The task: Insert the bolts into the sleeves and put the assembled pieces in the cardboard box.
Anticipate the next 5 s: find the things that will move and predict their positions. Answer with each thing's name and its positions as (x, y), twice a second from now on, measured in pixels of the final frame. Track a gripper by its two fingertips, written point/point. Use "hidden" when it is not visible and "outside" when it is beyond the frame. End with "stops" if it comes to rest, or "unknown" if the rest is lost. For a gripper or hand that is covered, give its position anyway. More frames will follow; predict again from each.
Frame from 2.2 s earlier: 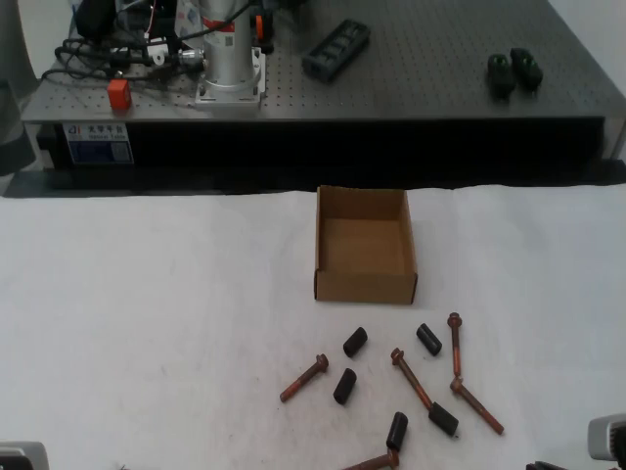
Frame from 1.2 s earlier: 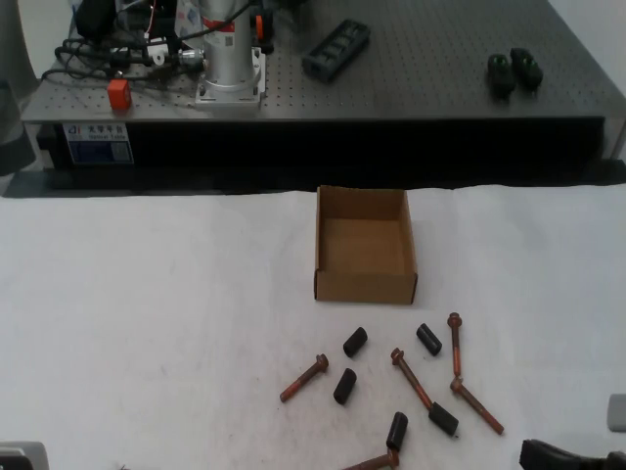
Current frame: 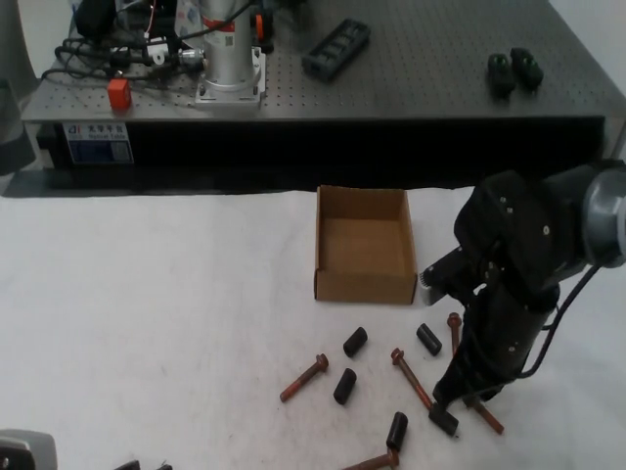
copper bolt: (477, 405) (474, 395) (500, 377) (548, 380) (555, 396) (536, 372) (492, 298) (440, 220) (419, 260) (397, 325) (373, 227)
black sleeve: (344, 386) (344, 386) (344, 386) (344, 386) (344, 386) (346, 384) (369, 354) (400, 318) (404, 333) (398, 330) (375, 217)
left gripper: (135, 462)/(168, 467) (144, 446)/(175, 453) (206, 392)/(234, 396) (294, 356)/(320, 360) (331, 378)/(356, 398) (337, 384)/(355, 395) (367, 355)/(380, 364) (405, 316)/(415, 328) (409, 331)/(419, 345) (404, 324)/(413, 336) (373, 212)/(385, 220)
right gripper: (467, 403)/(491, 394) (465, 400)/(481, 391) (493, 373)/(507, 365) (539, 369)/(551, 359) (541, 379)/(553, 369) (523, 359)/(535, 349) (483, 286)/(496, 274) (435, 208)/(447, 195) (412, 249)/(423, 238) (415, 275)/(432, 260) (496, 335)/(508, 321)

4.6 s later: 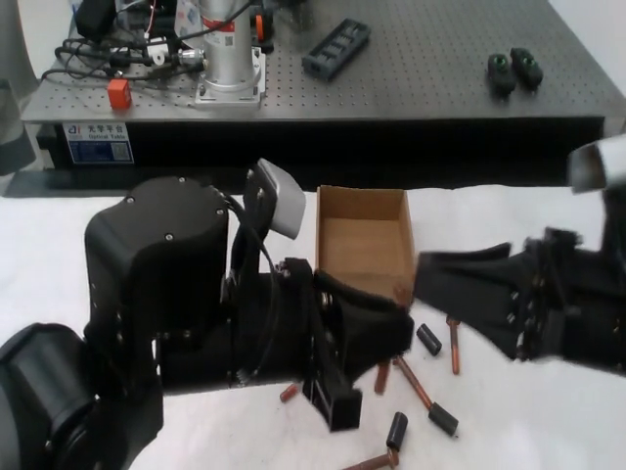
copper bolt: (392, 339) (369, 199) (367, 229) (365, 253) (364, 254) hidden hidden hidden hidden (364, 254) (364, 254)
copper bolt: (455, 343) (455, 343) (455, 343) (455, 343) (456, 342) (464, 336) (480, 327) (502, 331) (500, 222) (450, 195) (429, 211)
black sleeve: (396, 328) (370, 189) (368, 222) (366, 249) (365, 249) hidden hidden hidden hidden (365, 249) (365, 249)
black sleeve: hidden (355, 342) (355, 342) (355, 342) (355, 342) (355, 342) (355, 342) (356, 343) (375, 288) (393, 292) (400, 290)
left gripper: (402, 321)/(412, 333) (366, 184)/(379, 192) (358, 214)/(375, 221) (344, 222)/(364, 230) (312, 174)/(336, 183) (327, 238)/(351, 254) (344, 303)/(369, 326) (348, 340)/(364, 352) (366, 292)/(380, 297) (393, 291)/(403, 303) (402, 289)/(413, 303)
right gripper: (416, 280)/(434, 263) (516, 349)/(526, 336) (520, 351)/(539, 349) (507, 348)/(534, 354) (446, 332)/(472, 329) (456, 330)/(476, 326) (472, 322)/(487, 318) (493, 325)/(508, 321) (491, 213)/(504, 205) (442, 185)/(454, 174) (420, 200)/(432, 190)

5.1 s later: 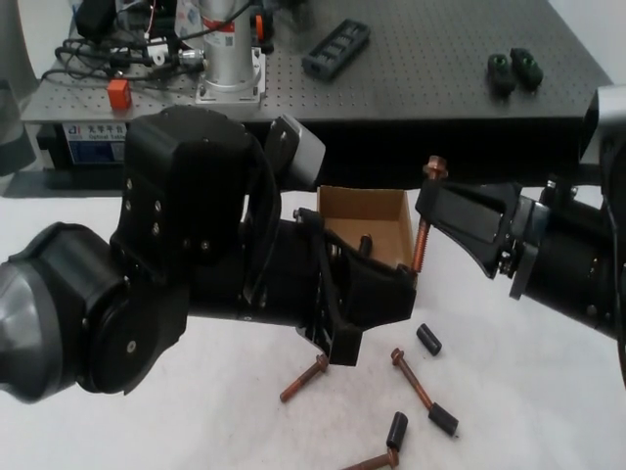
copper bolt: (426, 214) (419, 231) (403, 265) (377, 223) (357, 225) (351, 251) stops
copper bolt: (304, 378) (304, 378) (304, 378) (304, 378) (304, 378) (304, 378) (304, 378) (304, 378) (304, 378) (305, 378) (347, 273)
black sleeve: (401, 289) (405, 293) (402, 269) (380, 208) (359, 218) (353, 248) stops
black sleeve: (428, 339) (428, 339) (428, 339) (428, 339) (428, 339) (428, 339) (428, 339) (428, 339) (480, 288) (513, 264) (479, 336)
left gripper: (403, 288)/(414, 302) (408, 291)/(418, 306) (407, 265)/(418, 278) (381, 204)/(393, 214) (354, 220)/(368, 227) (334, 271)/(351, 278) (313, 301)/(332, 309) (292, 331)/(313, 339) (292, 366)/(312, 383) (296, 378)/(311, 393) (345, 264)/(356, 272)
right gripper: (418, 204)/(429, 194) (413, 212)/(425, 202) (410, 221)/(425, 210) (452, 261)/(464, 249) (491, 349)/(514, 330) (483, 384)/(510, 362) (458, 370)/(479, 353) (432, 357)/(447, 344) (477, 305)/(491, 295) (509, 281)/(524, 271) (471, 353)/(483, 342)

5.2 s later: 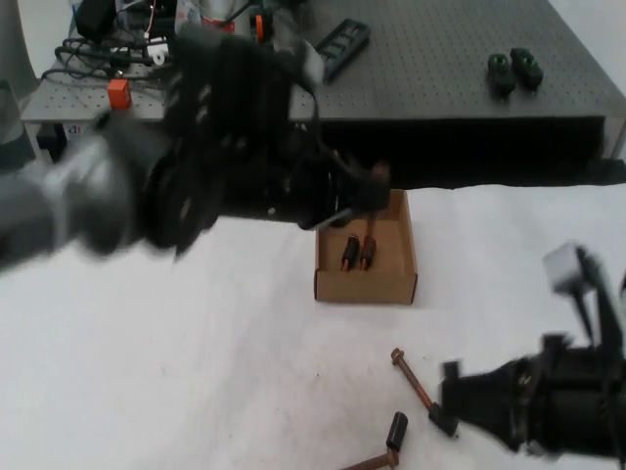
copper bolt: (349, 254) (349, 254) (349, 254) (349, 254) (349, 254) (346, 253) (339, 253) (335, 253) hidden hidden hidden
copper bolt: (376, 204) (391, 207) (394, 216) (402, 220) (395, 210) (384, 229) (394, 247) stops
copper bolt: (370, 464) (370, 464) (370, 464) (370, 464) (370, 464) (370, 464) (368, 460) (351, 429) (318, 367) (354, 328) (391, 290)
black sleeve: (351, 250) (351, 250) (351, 250) (351, 250) (351, 250) (347, 249) (339, 248) (335, 248) hidden hidden hidden
black sleeve: (452, 384) (390, 311) (391, 280) (402, 224) (395, 201) (383, 221) (392, 238) (393, 237) (393, 237) hidden hidden
black sleeve: (443, 419) (443, 419) (443, 419) (443, 419) (443, 419) (443, 419) (443, 419) (443, 419) (441, 421) (431, 430) (421, 440)
black sleeve: (397, 431) (397, 431) (397, 431) (397, 431) (397, 431) (397, 431) (397, 429) (394, 419) stops
left gripper: (376, 188)/(387, 196) (393, 179)/(403, 187) (397, 190)/(407, 198) (391, 233)/(405, 244) (368, 350)/(381, 369) (365, 443)/(374, 468) (373, 452)/(381, 465) (354, 421)/(364, 434) (319, 352)/(331, 362) (357, 306)/(368, 315) (394, 260)/(406, 268)
right gripper: (442, 401)/(453, 390) (379, 326)/(389, 315) (378, 295)/(388, 284) (389, 234)/(400, 225) (386, 209)/(400, 202) (374, 212)/(393, 209) (387, 196)/(413, 193) (424, 258)/(453, 250) (437, 439)/(460, 427) (424, 448)/(443, 435) (411, 457)/(426, 443)

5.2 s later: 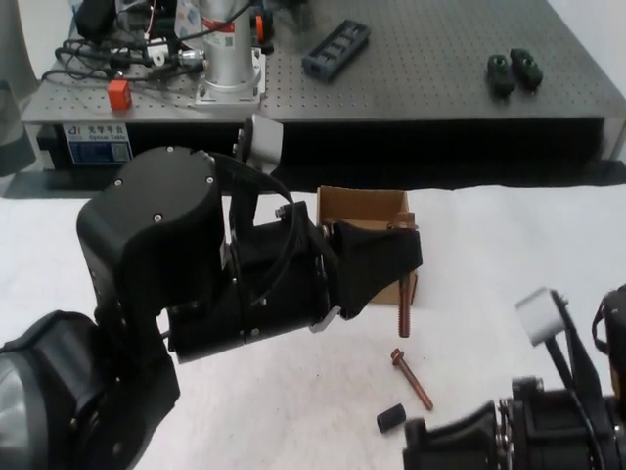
copper bolt: (405, 274) (416, 285) (427, 297) (424, 293) (399, 265) (383, 249) hidden hidden (381, 252) stops
copper bolt: (412, 379) (412, 379) (412, 379) (412, 379) (412, 379) (412, 379) (412, 379) (412, 379) (412, 379) (410, 350) (408, 301)
black sleeve: (417, 444) (423, 386) (430, 329) (424, 284) (398, 258) (382, 243) hidden hidden (381, 247) stops
black sleeve: (391, 417) (391, 417) (391, 417) (391, 417) (391, 417) (391, 417) (390, 417) hidden hidden hidden (310, 260)
left gripper: (409, 242)/(421, 250) (412, 246)/(430, 256) (415, 251)/(439, 262) (408, 281)/(432, 296) (388, 349)/(402, 374) (377, 395)/(386, 422) (380, 406)/(392, 426) (349, 390)/(362, 404) (295, 355)/(307, 366) (286, 314)/(297, 324) (305, 269)/(315, 280)
right gripper: (406, 460)/(419, 446) (410, 399)/(423, 386) (414, 337)/(427, 325) (408, 289)/(422, 279) (388, 259)/(403, 253) (378, 211)/(397, 207) (385, 135)/(408, 131) (392, 187)/(415, 181) (397, 324)/(420, 315) (398, 346)/(418, 337) (396, 291)/(413, 284)

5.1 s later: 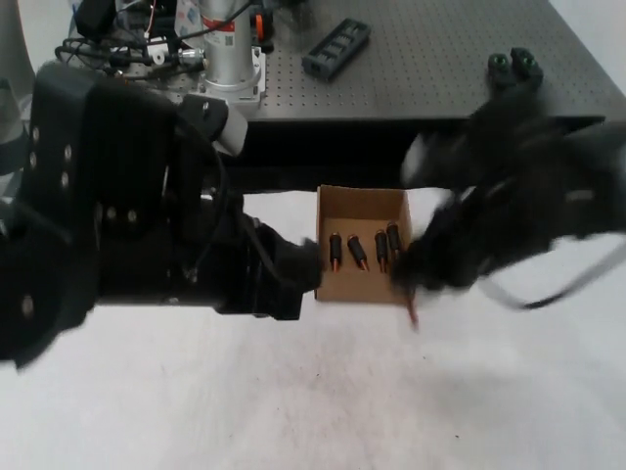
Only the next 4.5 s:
copper bolt: (408, 291) (412, 173) (410, 164) (388, 168) (366, 172) (344, 176) (363, 213) (353, 244) (350, 254) (350, 255)
black sleeve: (310, 260) (389, 270) (390, 270) (376, 234) (361, 198) (346, 163) (365, 206) (355, 241) (350, 255) (349, 257)
left gripper: (309, 259)/(319, 271) (392, 271)/(401, 284) (394, 270)/(404, 284) (378, 232)/(388, 245) (361, 195)/(373, 206) (344, 157)/(357, 167) (356, 206)/(370, 211) (346, 230)/(362, 234) (318, 175)/(340, 183) (173, 237)/(187, 251)
right gripper: (396, 280)/(412, 273) (404, 162)/(416, 148) (400, 151)/(413, 138) (419, 149)/(432, 133) (439, 147)/(451, 128) (458, 145)/(469, 123) (507, 243)/(515, 227) (516, 259)/(523, 243) (577, 275)/(585, 256) outside

